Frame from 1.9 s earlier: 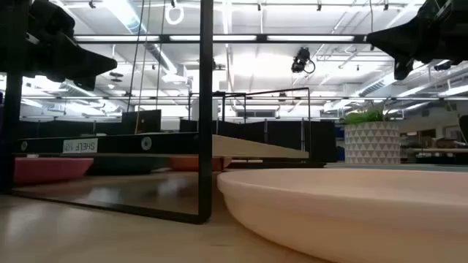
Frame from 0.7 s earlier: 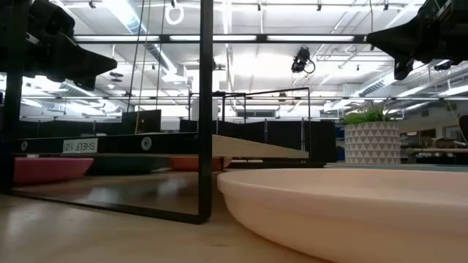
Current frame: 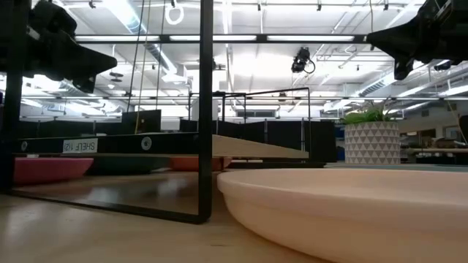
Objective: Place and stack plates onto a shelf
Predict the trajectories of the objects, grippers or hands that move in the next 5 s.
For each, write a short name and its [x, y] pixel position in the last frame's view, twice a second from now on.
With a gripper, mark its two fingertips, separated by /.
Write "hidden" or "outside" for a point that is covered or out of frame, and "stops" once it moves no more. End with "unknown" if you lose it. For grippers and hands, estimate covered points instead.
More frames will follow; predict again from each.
peach plate: [382, 169] [382, 169] [382, 169] [382, 169] [382, 169] [381, 160] [348, 153] [307, 149] [266, 144] [258, 143] [258, 143]
robot's left gripper: [115, 62]/[114, 61] [116, 45]/[115, 44] [121, 48]/[121, 47] [127, 43]/[127, 42] [128, 35]/[128, 34] stops
robot's right gripper: [367, 36]/[367, 37] [366, 27]/[366, 28] [354, 93]/[354, 95] [367, 141]/[366, 140] [370, 172]/[369, 170] [376, 166]/[376, 165] [352, 99]/[351, 99] [260, 132]/[260, 132] [266, 137]/[265, 136] [360, 105]/[346, 111] outside/[461, 152]

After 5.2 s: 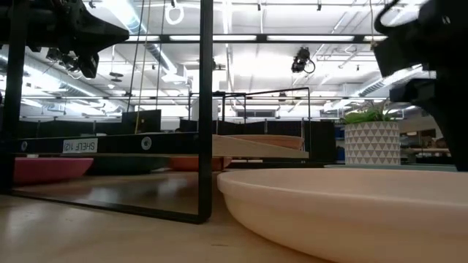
pale grey-green plate: [406, 174] [361, 133] [316, 93] [286, 95] [266, 125] [258, 137] [259, 137] [260, 137] [260, 137] [261, 138] [265, 139]
robot's right gripper: outside outside [389, 81]/[389, 81] [281, 97]/[281, 97] [273, 117]/[271, 117] [278, 94]/[275, 95] [293, 130]/[293, 128] [283, 116]/[283, 114] [284, 121]/[283, 119] [298, 135]/[294, 132] [295, 133]/[295, 133]

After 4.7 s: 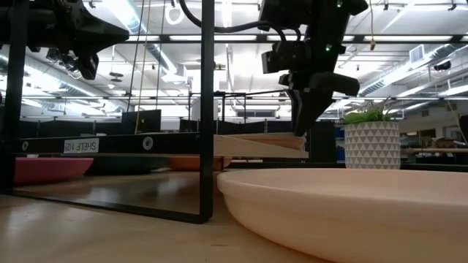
light peach plate: [358, 212] [358, 212] [358, 212] [358, 212] [358, 212] [377, 195] [401, 131] [290, 83] [264, 126] [265, 132] [265, 134]
robot's left gripper: [127, 34]/[127, 32] [127, 33]/[127, 32] [127, 33]/[127, 32] [127, 30]/[127, 29] [128, 28]/[127, 27] [128, 27]/[127, 26] [128, 28]/[127, 26] [128, 33]/[127, 32] [127, 50]/[126, 48] stops
robot's right gripper: [298, 135]/[295, 133] [288, 126]/[288, 126] [309, 123]/[305, 123] [412, 101]/[382, 106] outside outside outside [322, 78]/[322, 78] [273, 123]/[273, 123] [268, 135]/[266, 135] [307, 105]/[299, 108]

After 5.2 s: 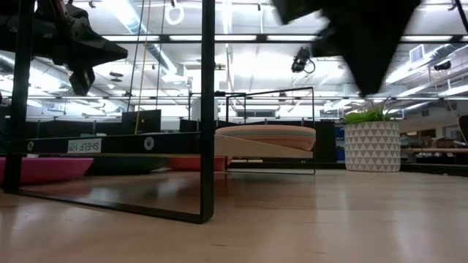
nested pink and pastel plates: hidden hidden hidden hidden [391, 90] [300, 79] [272, 101] [268, 126] [267, 128] [267, 130] [264, 130]
robot's left gripper: [126, 52]/[126, 51] [126, 51]/[126, 50] [126, 51]/[126, 50] [127, 51]/[126, 50] [126, 51]/[126, 50] [126, 54]/[126, 53] [124, 64]/[124, 63] [124, 65]/[124, 64] [123, 65]/[123, 63] [124, 64]/[123, 63] [128, 46]/[128, 45]
robot's right gripper: [382, 91]/[370, 98] outside outside outside outside [330, 61]/[330, 62] [294, 114]/[292, 114] [291, 94]/[288, 93] [309, 124]/[308, 120] [325, 90]/[324, 88] [316, 136]/[316, 133]

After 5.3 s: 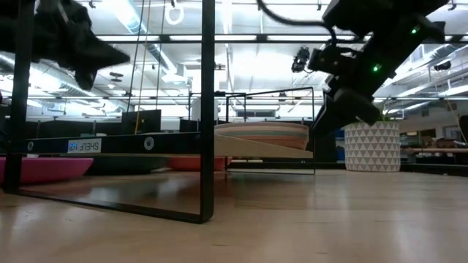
dark green plate: [121, 163] [121, 163] [121, 163] [127, 149] [144, 115] [160, 81] [170, 73] [177, 78] [185, 102] [185, 107] [185, 113]
robot's left gripper: [130, 60]/[130, 59] [129, 121]/[129, 120] [140, 130]/[141, 128] [144, 154]/[146, 156] [134, 158]/[134, 158] [149, 58]/[149, 57] [171, 3]/[171, 1] [201, 37]/[202, 36] [213, 40]/[220, 17] [189, 99]/[190, 97] [180, 132]/[179, 133]
robot's right gripper: [311, 135]/[311, 133] [313, 123]/[313, 121] [309, 124]/[309, 122] [316, 127]/[315, 125] [318, 119]/[318, 117] [317, 115]/[316, 114] [318, 114]/[317, 112] [316, 108]/[315, 107] [316, 108]/[315, 106] [317, 104]/[315, 103] [315, 102]/[314, 101]

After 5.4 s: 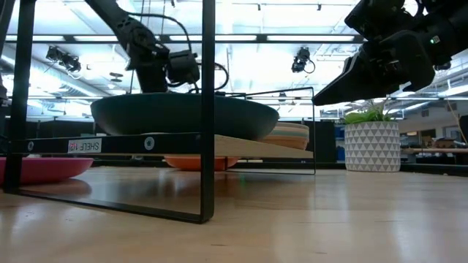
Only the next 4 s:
orange plate: [200, 162] [195, 160] [171, 145] [166, 90] [140, 42] [165, 78] [186, 107] stops
robot's left gripper: [175, 144]/[172, 151] [171, 154]/[169, 156] [156, 142]/[156, 142] [171, 46]/[171, 46] outside [155, 24]/[153, 15] [163, 40]/[159, 30] [178, 41]/[175, 39] [116, 78]/[116, 76]
robot's right gripper: [313, 102]/[312, 101] [312, 101]/[311, 101] [313, 94]/[312, 94] [315, 93]/[313, 93] [315, 93]/[314, 93] [313, 89]/[312, 89] [313, 88]/[311, 88] [315, 88]/[313, 89] [316, 92]/[314, 92]

